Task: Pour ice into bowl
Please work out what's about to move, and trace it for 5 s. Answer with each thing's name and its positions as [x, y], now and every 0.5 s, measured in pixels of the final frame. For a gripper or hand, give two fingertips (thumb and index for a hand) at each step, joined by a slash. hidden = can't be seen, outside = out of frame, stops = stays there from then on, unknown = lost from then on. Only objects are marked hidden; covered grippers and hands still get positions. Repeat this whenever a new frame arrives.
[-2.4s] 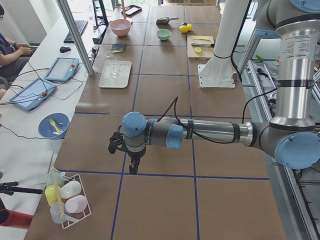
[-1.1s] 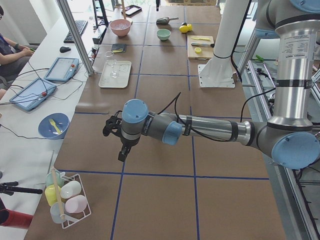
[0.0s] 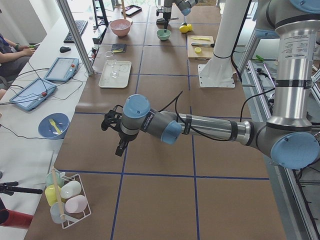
green bowl: [163, 34] [163, 34] [164, 34] [163, 42] [160, 59] [160, 67] [159, 74] [158, 80] stops
hand on the left: [32, 49]/[35, 52] [29, 51]/[32, 55] [17, 59]/[20, 63] outside outside outside outside outside outside outside outside
hand on the right: [30, 47]/[34, 48] [29, 39]/[34, 43] [13, 24]/[17, 28] outside outside outside outside outside outside outside outside
robot's left gripper: [120, 153]/[128, 137] [120, 154]/[128, 138] [121, 155]/[129, 139] [122, 156]/[130, 140] [122, 159]/[130, 142] [122, 159]/[130, 143] [122, 158]/[130, 141] [138, 135]/[144, 121] [158, 126]/[159, 112] [168, 133]/[167, 121] [163, 136]/[163, 124]
robot's right gripper: [165, 33]/[166, 29] [166, 34]/[166, 32] [166, 33]/[166, 33] [162, 37]/[162, 37] [162, 60]/[162, 59] [160, 74]/[160, 74] [160, 76]/[160, 76] [157, 76]/[160, 71] [151, 65]/[154, 61] [149, 57]/[152, 53] [149, 54]/[152, 49]

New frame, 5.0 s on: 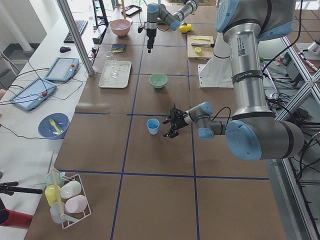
light blue cup: [153, 127] [153, 127] [153, 127] [153, 127] [153, 126] [150, 118] [147, 111] [147, 99] [148, 88] [150, 80] [153, 74]
robot's left gripper: [164, 136]/[163, 124] [159, 135]/[159, 124] [157, 134]/[156, 123] [154, 134]/[153, 123] [152, 134]/[152, 124] [151, 133]/[151, 124] [145, 120]/[146, 112] [144, 105]/[146, 99] [146, 92]/[148, 86] [148, 84]/[150, 78] [151, 77]/[153, 72]
robot's right gripper: [149, 54]/[152, 49] [150, 54]/[152, 49] [150, 53]/[152, 49] [150, 53]/[152, 49] [150, 53]/[152, 49] [150, 53]/[152, 49] [150, 53]/[152, 49] [149, 53]/[151, 49] [149, 51]/[151, 47] [148, 49]/[151, 45] [146, 46]/[149, 42]

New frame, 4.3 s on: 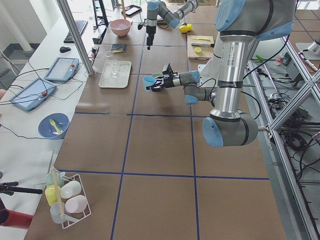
light blue cup: [149, 83] [152, 77] [155, 71] [154, 71] [154, 71] [154, 73] [154, 75] stops
robot's left gripper: [146, 88]/[149, 83] [150, 79]/[152, 74] [152, 77]/[155, 73] [152, 76]/[155, 75] [151, 73]/[154, 74] [151, 71]/[154, 76] [151, 72]/[153, 79] stops
robot's right gripper: [149, 50]/[151, 46] [147, 47]/[149, 43] [146, 46]/[148, 42] stops

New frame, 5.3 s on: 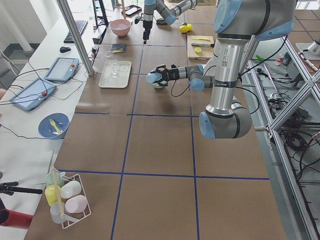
light blue cup: [154, 77] [154, 97] [154, 121] [156, 126] [157, 126] [157, 127] [157, 130] [157, 132] [157, 133] stops
robot's left gripper: [150, 74]/[151, 83] [150, 91]/[152, 100] [151, 119]/[153, 128] [151, 127]/[153, 131] [152, 129]/[156, 126] [153, 130]/[156, 123] [153, 134]/[156, 126] [154, 138]/[156, 130] [154, 141]/[157, 132] stops

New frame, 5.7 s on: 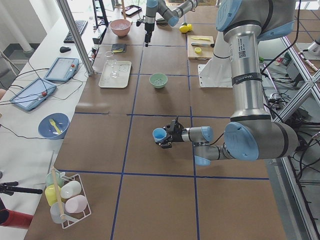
green bowl: [158, 80] [158, 80] [158, 80] [158, 80] [158, 80] [158, 81] [158, 81] [158, 81] [156, 77] [154, 72] [153, 63]
robot's left gripper: [156, 143]/[160, 130] [158, 145]/[162, 133] [161, 145]/[165, 133] [165, 146]/[170, 134] [175, 145]/[179, 133] [182, 140]/[186, 127] [185, 132]/[188, 117] [184, 127]/[187, 113] [175, 125]/[178, 111] [155, 125]/[160, 112] [130, 122]/[137, 110]
robot's right gripper: [147, 47]/[149, 43] [150, 51]/[152, 47] [151, 54]/[153, 49] [152, 55]/[154, 51] [156, 61]/[158, 56] [158, 72]/[160, 67] [156, 78]/[159, 72] [159, 79]/[159, 77] [159, 78]/[159, 77] [156, 72]/[156, 72] [150, 58]/[150, 58]

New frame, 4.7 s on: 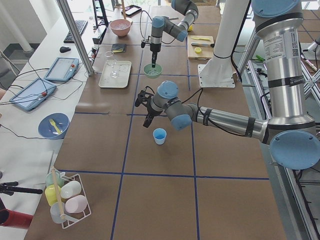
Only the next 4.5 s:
green bowl: [153, 71] [154, 58] [155, 46] [156, 34] [158, 32] [160, 31] stops
robot's left gripper: [145, 125]/[151, 112] [124, 123]/[132, 111] [121, 133]/[129, 120] [117, 137]/[125, 123] [114, 137]/[122, 123] [113, 137]/[122, 123] [113, 139]/[121, 124] [112, 140]/[120, 126] [118, 150]/[124, 134] [126, 165]/[130, 148]
robot's right gripper: [153, 68]/[153, 68] [149, 51]/[149, 50] [151, 38]/[151, 38] [155, 32]/[155, 31] [158, 29]/[158, 29] [160, 27]/[160, 27] [158, 22]/[158, 20] [155, 10]/[155, 7] [157, 2]/outside [160, 3]/outside

